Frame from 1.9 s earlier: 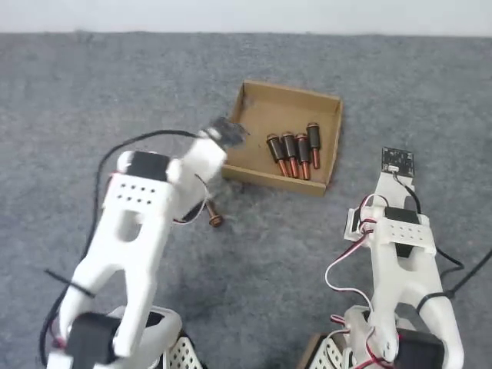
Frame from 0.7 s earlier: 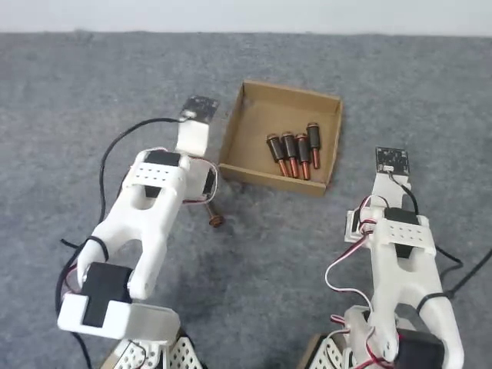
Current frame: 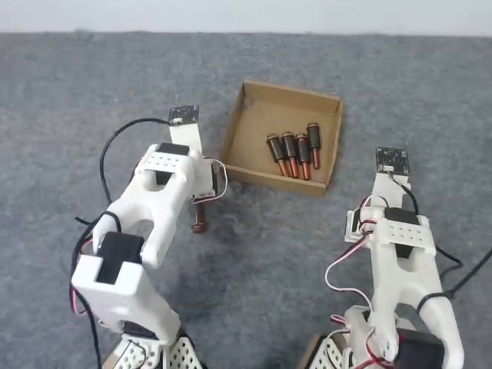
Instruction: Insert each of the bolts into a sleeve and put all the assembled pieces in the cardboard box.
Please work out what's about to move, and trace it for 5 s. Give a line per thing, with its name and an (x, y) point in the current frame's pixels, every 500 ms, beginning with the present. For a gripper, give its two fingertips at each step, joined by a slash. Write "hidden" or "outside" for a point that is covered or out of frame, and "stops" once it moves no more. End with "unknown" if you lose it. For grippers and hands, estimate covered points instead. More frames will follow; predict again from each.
copper bolt: (199, 208) (202, 215) (239, 239) (256, 247) hidden hidden hidden (253, 240) (253, 236) stops
left gripper: (194, 198)/(204, 196) (203, 202)/(212, 206) (233, 227)/(241, 235) (239, 241)/(248, 250) (233, 255)/(244, 266) (235, 262)/(246, 274) (232, 256)/(245, 268) (219, 241)/(236, 248) (217, 236)/(236, 240) (217, 235)/(234, 239) (224, 225)/(243, 229)

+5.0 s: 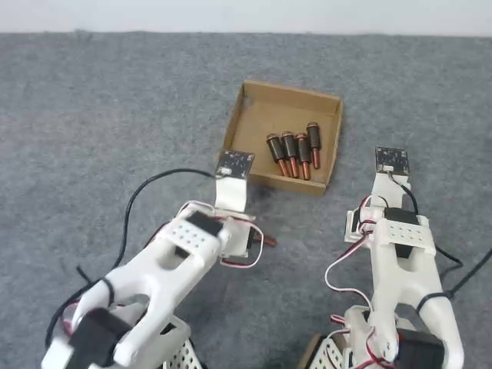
copper bolt: (252, 234) (249, 233) (247, 232) (243, 232) (236, 227) (233, 223) (233, 223) (234, 222) hidden (234, 221) (226, 221)
left gripper: (224, 225)/(243, 229) (222, 223)/(241, 226) (221, 222)/(239, 224) (219, 222)/(236, 224) (216, 213)/(234, 213) (216, 209)/(235, 209) (217, 208)/(238, 209) (218, 207)/(240, 209) (220, 211)/(243, 213) (223, 210)/(241, 211) (221, 209)/(232, 210)

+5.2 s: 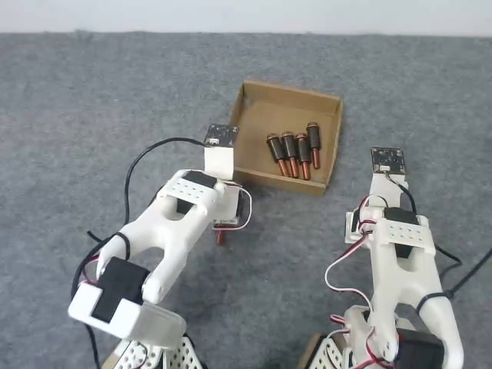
copper bolt: (223, 221) (225, 221) (221, 216) (185, 215) (173, 220) (171, 221) (171, 220) (171, 218) (171, 218) (170, 194) (166, 133)
black sleeve: hidden hidden hidden hidden hidden hidden (326, 113) (265, 131) (260, 177) (262, 182) (261, 184)
left gripper: (219, 208)/(229, 210) (221, 204)/(232, 204) (218, 200)/(228, 201) (179, 200)/(189, 200) (166, 205)/(176, 203) (165, 205)/(175, 204) (165, 205)/(175, 203) (165, 203)/(175, 201) (165, 203)/(175, 201) (163, 180)/(173, 178) (158, 122)/(169, 119)
right gripper: (367, 220)/(380, 220) (367, 220)/(380, 220) (367, 220)/(380, 220) (367, 215)/(380, 216) (371, 194)/(384, 195) (351, 149)/(365, 149) (317, 112)/(333, 109) (257, 130)/(272, 125) (251, 177)/(268, 170) (253, 182)/(269, 175) (252, 184)/(268, 176)

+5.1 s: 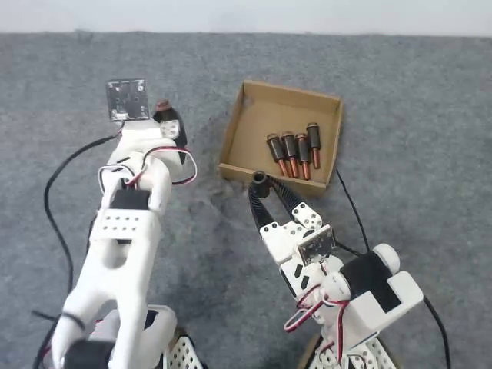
copper bolt: (165, 121) (220, 120) (245, 155) (252, 149) (254, 147) (255, 148) (256, 149) (257, 154) (256, 169) (258, 179) (262, 184)
left gripper: (158, 111)/(168, 108) (212, 112)/(224, 114) (238, 146)/(250, 151) (245, 140)/(257, 144) (247, 138)/(259, 142) (248, 139)/(260, 144) (249, 141)/(261, 145) (250, 145)/(261, 150) (249, 159)/(261, 164) (249, 167)/(270, 173) (250, 164)/(277, 172)

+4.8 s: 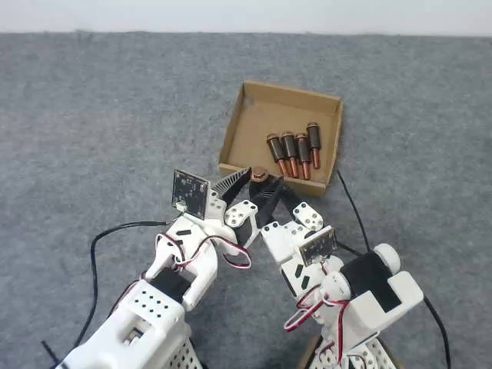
copper bolt: (261, 184) (264, 184) (267, 184) (271, 184) (275, 176) (273, 141) (261, 133) (258, 133) (261, 141) hidden (273, 152)
black sleeve: (261, 184) (263, 183) (266, 183) (271, 182) (274, 174) (271, 138) (259, 129) (255, 127) (258, 135) hidden hidden
left gripper: (251, 168)/(283, 176) (248, 160)/(268, 165) (246, 151)/(253, 154) (187, 152)/(193, 153) (130, 162)/(137, 162) (137, 199)/(143, 197) (148, 204)/(154, 205) stops
right gripper: (251, 184)/(268, 178) (254, 183)/(271, 176) (257, 181)/(273, 175) (261, 181)/(278, 174) (265, 173)/(281, 166) (261, 137)/(277, 131) (250, 128)/(265, 123) (247, 127)/(262, 121) (250, 137)/(264, 131) (262, 147)/(276, 142) (271, 139)/(287, 133)

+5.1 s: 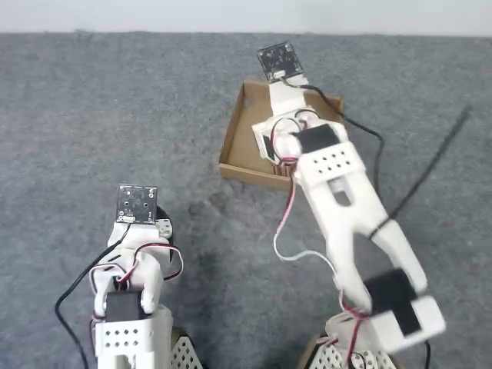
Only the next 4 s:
left gripper: (151, 204)/(157, 205) (151, 204)/(157, 205) (151, 204)/(157, 205) (151, 209)/(157, 210) (152, 214)/(158, 214) (156, 232)/(162, 233) (157, 237)/(163, 238) stops
right gripper: (273, 136)/(289, 131) (297, 173)/(314, 167) (324, 205)/(341, 203) (324, 226)/(339, 223) (322, 233)/(334, 231) (324, 251)/(334, 249) (324, 255)/(334, 253) stops

